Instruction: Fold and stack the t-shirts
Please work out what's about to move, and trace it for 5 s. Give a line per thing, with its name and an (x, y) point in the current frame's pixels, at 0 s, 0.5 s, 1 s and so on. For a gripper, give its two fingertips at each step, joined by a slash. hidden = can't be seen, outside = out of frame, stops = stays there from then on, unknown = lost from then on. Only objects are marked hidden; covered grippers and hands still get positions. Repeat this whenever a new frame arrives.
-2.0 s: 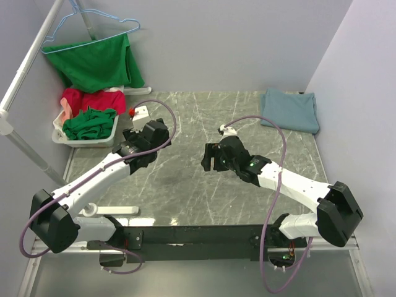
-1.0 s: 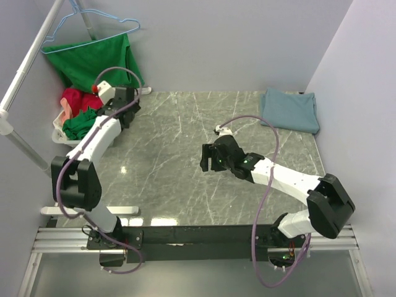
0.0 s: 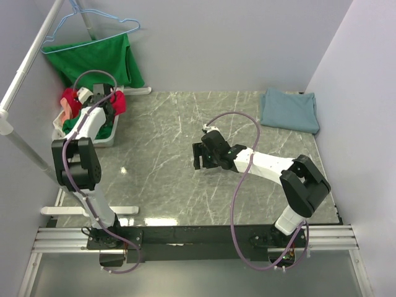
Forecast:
green t-shirt: (89, 125) (117, 115) (201, 132) (180, 146) (173, 149) (169, 149) (171, 148) (173, 148) (193, 139) (209, 137) (225, 134)
robot's left gripper: (107, 120)/(107, 120) (146, 95)/(146, 95) (189, 102)/(189, 102) (180, 121)/(182, 121) (161, 137)/(177, 131) (145, 142)/(159, 134) (136, 144)/(148, 136) (133, 146)/(145, 137) (138, 144)/(150, 136) (168, 144)/(180, 140) (192, 161)/(204, 160)
robot's right gripper: (195, 164)/(211, 162) (203, 154)/(219, 155) (239, 139)/(253, 146) (231, 151)/(245, 156) (223, 155)/(237, 159) (204, 140)/(214, 142) (188, 135)/(196, 136) (190, 133)/(190, 133) (221, 109)/(221, 109) (239, 112)/(239, 112) (263, 107)/(263, 107)

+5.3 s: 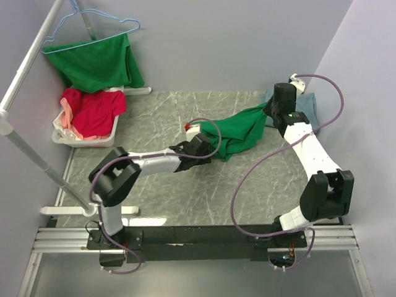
green t-shirt: (234, 133) (236, 134) (236, 131) (231, 128) (220, 127) (211, 127) (210, 133) (210, 138) (212, 132) (207, 136) (219, 145)
robot's left gripper: (198, 158)/(209, 157) (205, 153)/(209, 153) (192, 142)/(192, 142) (155, 114)/(155, 114) (108, 106)/(108, 106) (120, 106)/(120, 106) (128, 108)/(128, 108) (148, 161)/(148, 161) (130, 132)/(130, 132) (111, 123)/(111, 123) (152, 141)/(152, 141)
robot's right gripper: (269, 107)/(269, 107) (267, 108)/(267, 108) (271, 112)/(271, 112) (286, 104)/(286, 104) (290, 100)/(290, 100) (279, 93)/(279, 93) (269, 98)/(269, 98) (265, 133)/(265, 133) (275, 111)/(275, 111) (282, 102)/(282, 102) (262, 123)/(262, 123)

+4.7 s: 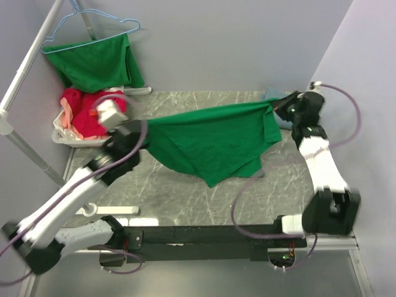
green t-shirt: (214, 139) (223, 150) (223, 151) (223, 151) (222, 151) (221, 151) (219, 151) (208, 152) (213, 153) (218, 154) (218, 154)
robot's left gripper: (135, 124)/(135, 124) (155, 140)/(155, 140) (162, 141)/(162, 141) (161, 141)/(161, 141) (159, 140)/(159, 140) (158, 142)/(158, 142) (155, 141)/(155, 141) (149, 135)/(149, 135) (151, 133)/(155, 131) (151, 147)/(160, 144) (165, 149)/(173, 146)
robot's right gripper: (272, 103)/(272, 103) (262, 109)/(268, 116) (262, 112)/(271, 120) (228, 159)/(235, 161) (210, 179)/(219, 181) (208, 178)/(217, 180) (217, 180)/(217, 180) (238, 168)/(238, 168) (270, 154)/(270, 154) (277, 156)/(277, 156) (277, 154)/(277, 154)

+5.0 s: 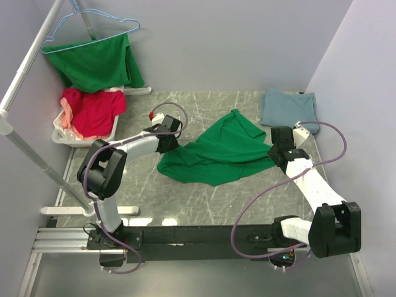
green t-shirt: (218, 154) (218, 154) (218, 154) (218, 154) (218, 154) (215, 153) (215, 149) (205, 150) (196, 151) (188, 144) (162, 114)
robot's left gripper: (166, 148)/(173, 145) (166, 143)/(174, 139) (169, 142)/(172, 140) (168, 143)/(173, 140) (171, 141)/(171, 141) (162, 132)/(162, 132) (148, 115)/(148, 115) (114, 84)/(114, 84) (72, 80)/(72, 80) (132, 53)/(132, 53) (68, 48)/(68, 48)
robot's right gripper: (277, 154)/(277, 154) (275, 154)/(275, 154) (275, 154)/(275, 154) (275, 154)/(275, 154) (275, 154)/(275, 154) (276, 153)/(276, 153) (283, 138)/(283, 138) (289, 114)/(289, 114) (289, 111)/(289, 111) (267, 102)/(267, 102) (281, 103)/(281, 103)

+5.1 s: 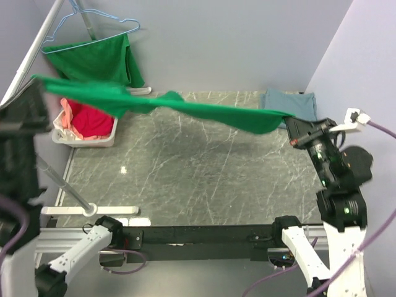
green t-shirt: (155, 105) (174, 135) (185, 125) (190, 96) (205, 142) (203, 154) (204, 152) (205, 153) (205, 155) stops
robot's left gripper: (36, 76)/(36, 76) (70, 54)/(70, 54) (139, 37)/(139, 37) (126, 59)/(126, 59) (150, 195)/(150, 195) (147, 198)/(147, 198) (149, 196)/(149, 196) (149, 197)/(149, 197) (146, 201)/(153, 197) (150, 183)/(165, 176) (158, 156)/(172, 150)
robot's right gripper: (286, 113)/(286, 113) (278, 106)/(278, 106) (262, 88)/(262, 88) (266, 114)/(266, 114) (249, 191)/(249, 191) (255, 189)/(255, 189) (270, 184)/(270, 184) (276, 181)/(276, 181) (272, 173)/(280, 188) (261, 164)/(273, 175) (253, 157)/(267, 165)

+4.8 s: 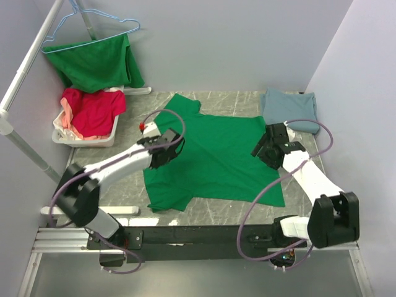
green t-shirt: (207, 157) (206, 156) (205, 156) (196, 157) (195, 158) (195, 158) (194, 157) (192, 154) stops
robot's left gripper: (154, 162)/(168, 154) (156, 158)/(170, 153) (152, 160)/(165, 154) (141, 165)/(153, 157) (138, 157)/(152, 149) (150, 144)/(162, 138) (145, 142)/(157, 135) (144, 134)/(155, 127) (142, 136)/(154, 129) (129, 133)/(142, 124) (133, 178)/(145, 170)
robot's right gripper: (254, 155)/(268, 164) (250, 162)/(264, 169) (247, 155)/(260, 161) (244, 154)/(258, 160) (244, 151)/(258, 157) (240, 143)/(254, 148) (237, 137)/(250, 142) (235, 129)/(248, 134) (239, 128)/(251, 132) (251, 125)/(265, 131) (244, 157)/(258, 162)

